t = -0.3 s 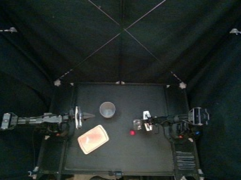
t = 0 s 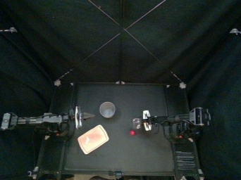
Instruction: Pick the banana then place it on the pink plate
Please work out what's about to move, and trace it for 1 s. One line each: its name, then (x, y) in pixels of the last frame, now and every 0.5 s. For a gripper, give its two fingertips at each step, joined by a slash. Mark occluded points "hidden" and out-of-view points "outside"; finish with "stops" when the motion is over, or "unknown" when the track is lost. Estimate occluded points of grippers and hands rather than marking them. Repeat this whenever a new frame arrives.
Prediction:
yellow banana: hidden (123, 127) (107, 137)
right gripper: (138, 121)/(138, 124) (122, 126)/(122, 130) (106, 134)/(106, 139)

